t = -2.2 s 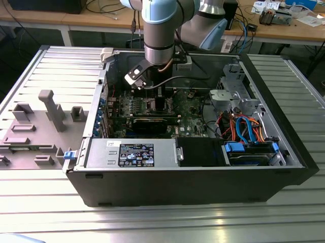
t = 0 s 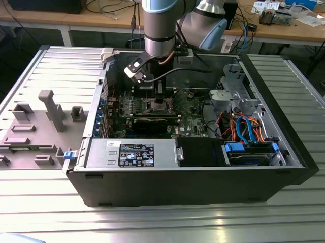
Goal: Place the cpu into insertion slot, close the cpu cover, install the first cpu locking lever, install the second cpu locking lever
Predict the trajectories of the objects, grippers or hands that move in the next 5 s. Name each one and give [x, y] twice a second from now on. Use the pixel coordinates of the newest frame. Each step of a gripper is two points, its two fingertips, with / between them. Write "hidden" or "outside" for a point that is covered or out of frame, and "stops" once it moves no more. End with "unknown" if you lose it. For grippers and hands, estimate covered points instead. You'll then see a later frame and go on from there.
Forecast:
gripper: [159, 103]/[159, 103] [159, 103]/[159, 103] [159, 103]/[159, 103] [159, 102]/[159, 102] [159, 100]/[159, 100] [160, 98]/[160, 98] stops

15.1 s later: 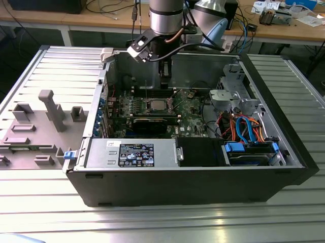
gripper: [164, 89]/[164, 89] [164, 89]/[164, 89] [165, 89]/[165, 89] [165, 89]/[165, 89] [166, 89]/[166, 89] [167, 89]/[167, 89] [167, 89]/[167, 89] [169, 89]/[169, 89] stops

